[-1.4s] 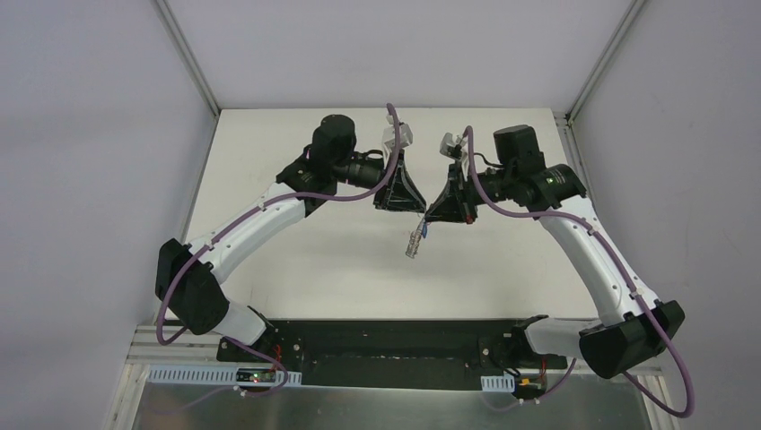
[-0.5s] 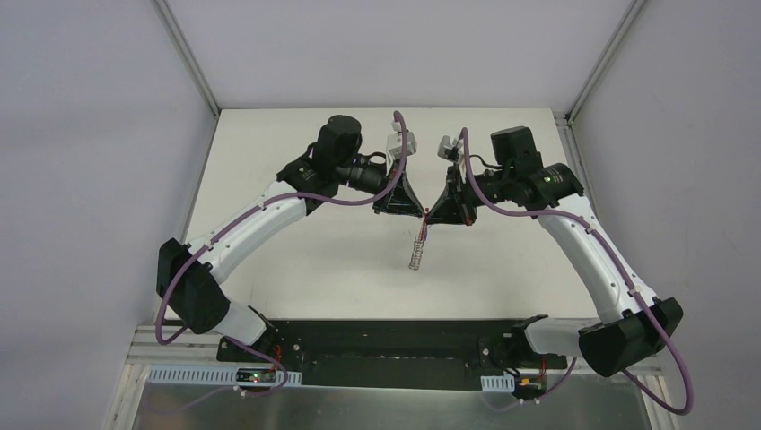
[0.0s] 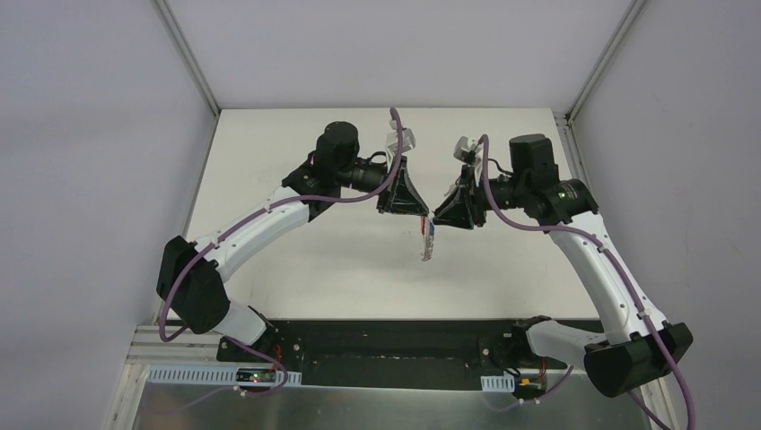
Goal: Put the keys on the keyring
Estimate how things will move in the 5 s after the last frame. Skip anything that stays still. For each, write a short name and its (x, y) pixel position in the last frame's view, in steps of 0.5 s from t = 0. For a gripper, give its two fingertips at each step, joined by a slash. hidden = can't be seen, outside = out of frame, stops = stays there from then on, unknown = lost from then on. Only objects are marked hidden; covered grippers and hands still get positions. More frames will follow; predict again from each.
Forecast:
metal keyring holder with red handle: (427, 238) (425, 237) (424, 236) (422, 235) (416, 236) (411, 246) (437, 248) (447, 248) stops
key with blue tag: (432, 226) (433, 223) (434, 220) (435, 217) (438, 226) (450, 243) (471, 259) (479, 265) (479, 265) (479, 265) hidden
robot's left gripper: (430, 209)/(430, 210) (433, 205)/(433, 207) (433, 202)/(433, 204) (431, 204)/(431, 205) (422, 211)/(422, 212) (429, 233)/(430, 234) (431, 241)/(438, 245) (389, 212)/(405, 224) (341, 213)/(361, 222) (323, 217)/(343, 224) (326, 214)/(346, 221)
robot's right gripper: (434, 220)/(435, 214) (433, 221)/(434, 216) (432, 228)/(433, 223) (436, 222)/(436, 222) (441, 225)/(441, 225) (451, 243)/(451, 243) (475, 254)/(476, 253) (470, 253)/(480, 245) (419, 254)/(426, 242) (425, 255)/(432, 242) (470, 274)/(478, 263)

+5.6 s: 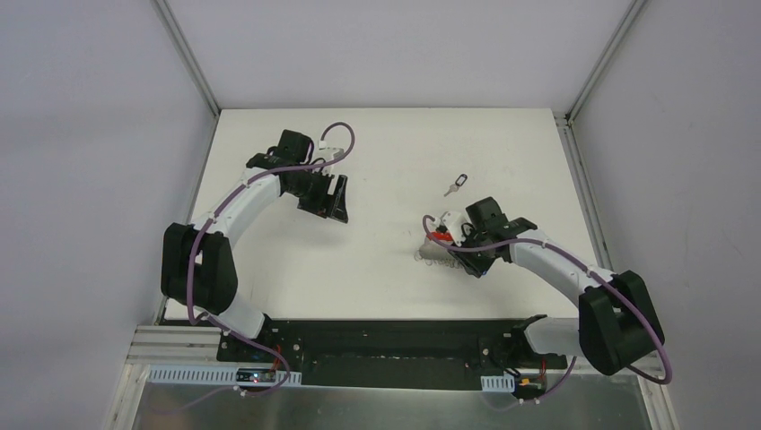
metal keyring holder with red handle: (447, 248) (447, 248) (446, 247) (445, 247) (443, 245) (438, 239) (446, 239) (436, 237) (426, 236) (419, 233) (416, 230)
key with blue tag: hidden hidden hidden hidden hidden (467, 247) hidden hidden hidden hidden (430, 218)
robot's left gripper: (328, 213)/(347, 219) (328, 213)/(348, 219) (329, 215)/(348, 220) (329, 217)/(349, 222) (330, 211)/(348, 218) (348, 202)/(361, 212) (386, 192)/(392, 207) (408, 193)/(412, 210) (416, 204)/(417, 218) (418, 206)/(420, 220) (428, 203)/(428, 217)
robot's right gripper: (468, 271)/(474, 262) (467, 268)/(472, 261) (470, 266)/(474, 262) (471, 262)/(472, 261) (471, 257)/(471, 257) (460, 240)/(460, 239) (444, 213)/(444, 213) (440, 212)/(440, 212) (433, 208)/(433, 208) stops

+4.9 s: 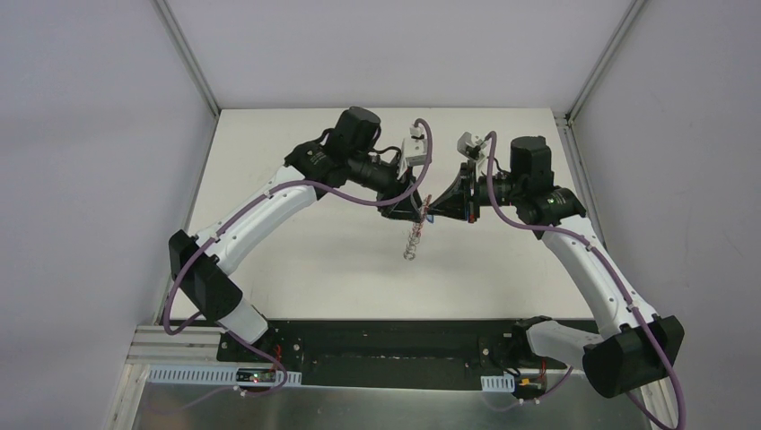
metal keyring holder with red handle: (417, 229) (414, 230) (423, 229) (423, 230) (417, 226) (414, 243) (412, 242) (413, 242) (417, 245) stops
key with blue tag: (429, 217) (430, 219) (429, 220) (429, 222) (421, 212) (416, 227) (418, 228) (419, 229) (421, 230) (423, 230) (427, 229)
robot's left gripper: (424, 203)/(425, 218) (430, 205)/(430, 215) (426, 212)/(426, 217) (427, 211)/(427, 213) (419, 202)/(420, 203) (414, 218)/(414, 219) (417, 221)/(417, 222) (417, 221)/(418, 222) (417, 220)/(418, 222) (422, 223)/(423, 224) (424, 221)/(424, 222)

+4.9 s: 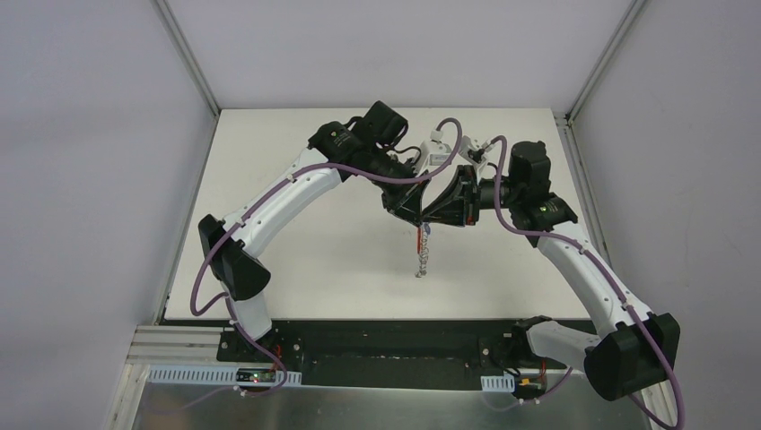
metal keyring holder with red handle: (422, 246) (421, 242) (422, 242) (420, 228) (418, 227) (417, 228) (415, 228) (414, 223) (405, 224) (403, 221) (397, 223)
key with blue tag: (427, 229) (426, 228) (427, 228) (425, 219) (425, 216) (426, 215) (425, 215) (421, 210) (411, 211) (406, 213) (397, 212)
robot's left gripper: (423, 221)/(424, 223) (423, 219)/(423, 220) (423, 219)/(424, 220) (419, 206)/(419, 212) (418, 200)/(418, 212) (420, 206)/(420, 216) (423, 207)/(423, 212) (421, 207)/(421, 209) (410, 202)/(410, 204) (399, 203)/(400, 205) (387, 204)/(387, 206)
robot's right gripper: (422, 217)/(422, 214) (425, 217)/(425, 214) (425, 216)/(425, 216) (425, 207)/(425, 207) (424, 204)/(424, 204) (425, 201)/(425, 200) (425, 203)/(425, 203) (426, 203)/(426, 203) (430, 212)/(430, 203) stops

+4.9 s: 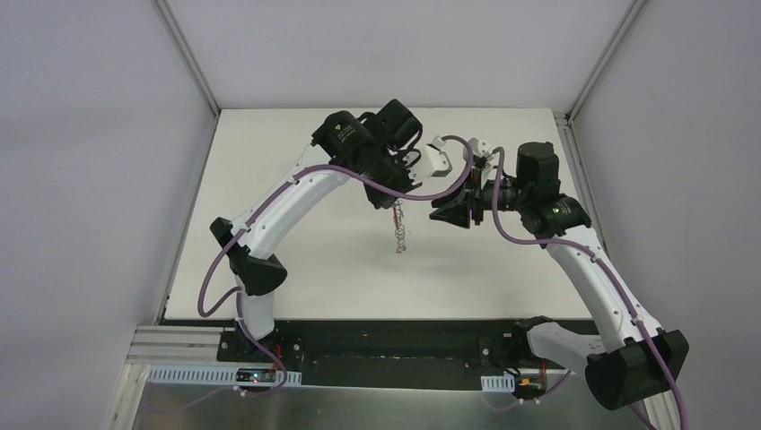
metal keyring holder with red handle: (398, 223) (384, 222) (393, 231) (403, 239) (412, 240) (416, 241) (417, 241) (416, 232) (414, 223) stops
key with blue tag: (400, 213) (382, 211) hidden (411, 226) (416, 228) (420, 230) (421, 231) (421, 222) (419, 212) stops
robot's left gripper: (389, 203)/(389, 205) (372, 201)/(373, 203) (379, 210)/(380, 212) (407, 221)/(407, 223) (413, 222)/(413, 224) (414, 222)/(414, 224) (414, 221)/(414, 223) (400, 205)/(401, 213) (414, 190)/(415, 201) (418, 195)/(418, 197) (414, 199)/(415, 201)
robot's right gripper: (430, 214)/(431, 204) (431, 217)/(433, 208) (432, 222)/(433, 214) (429, 222)/(429, 212) (423, 222)/(422, 213) (419, 220)/(418, 215) (417, 219)/(417, 219) (417, 210)/(417, 210) (416, 198)/(416, 198) stops

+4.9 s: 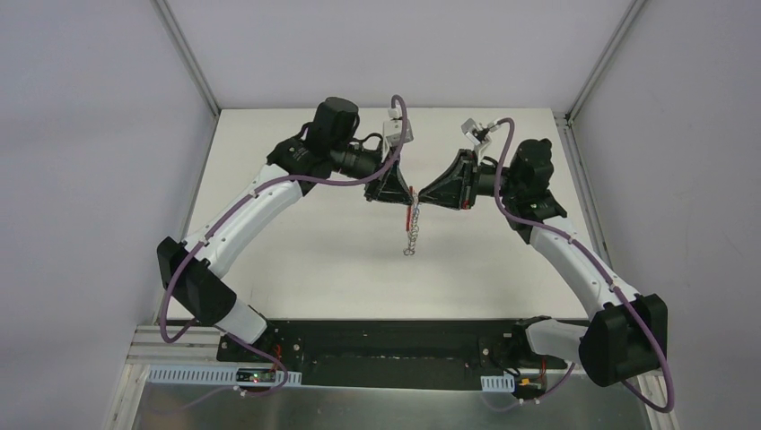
metal keyring holder with red handle: (411, 220) (411, 226) (411, 233) (412, 236) (414, 234) (432, 237) (453, 241) (456, 246) stops
key with blue tag: (416, 211) (415, 220) (416, 225) (418, 225) (418, 225) (440, 227) (463, 230) (466, 236) stops
key with black tag: hidden hidden hidden hidden hidden hidden (455, 184) (455, 184) (455, 185) (440, 203) (417, 222)
robot's left gripper: (415, 198)/(416, 200) (409, 214)/(409, 216) (416, 214)/(416, 216) (418, 215)/(418, 216) (418, 214)/(418, 216) (416, 176)/(425, 193) (439, 170)/(455, 175) (464, 163)/(478, 162) (462, 179)/(474, 176) (453, 197)/(463, 194) (420, 222)/(434, 224)
robot's right gripper: (419, 196)/(419, 193) (422, 214)/(423, 207) (419, 223)/(419, 215) (419, 220)/(419, 219) (419, 216)/(419, 216) (449, 207)/(450, 207) (466, 221)/(466, 220) (470, 230)/(470, 230) (471, 234)/(471, 234) (472, 233)/(472, 233) (474, 226)/(474, 226)

